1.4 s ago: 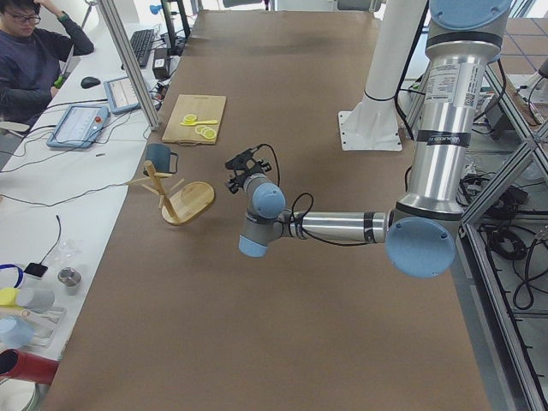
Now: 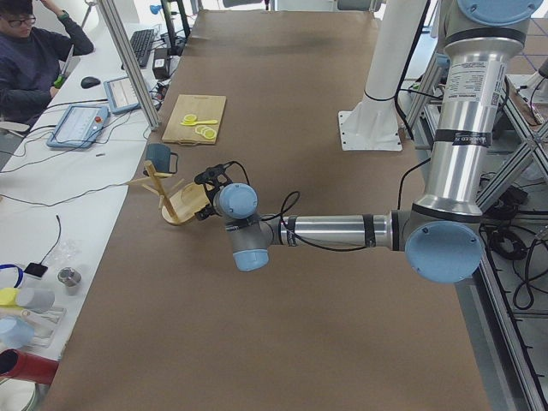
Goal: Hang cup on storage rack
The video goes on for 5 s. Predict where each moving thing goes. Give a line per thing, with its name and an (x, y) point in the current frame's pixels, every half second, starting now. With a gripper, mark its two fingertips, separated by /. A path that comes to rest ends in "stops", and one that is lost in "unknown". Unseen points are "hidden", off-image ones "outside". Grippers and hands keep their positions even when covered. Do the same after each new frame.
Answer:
robot's left gripper: (203, 215)/(227, 202) (200, 238)/(222, 222) (198, 255)/(218, 235) (197, 272)/(214, 249) (196, 281)/(217, 260) (229, 317)/(244, 290) (241, 312)/(244, 281) (241, 302)/(242, 270) (234, 299)/(239, 268) stops

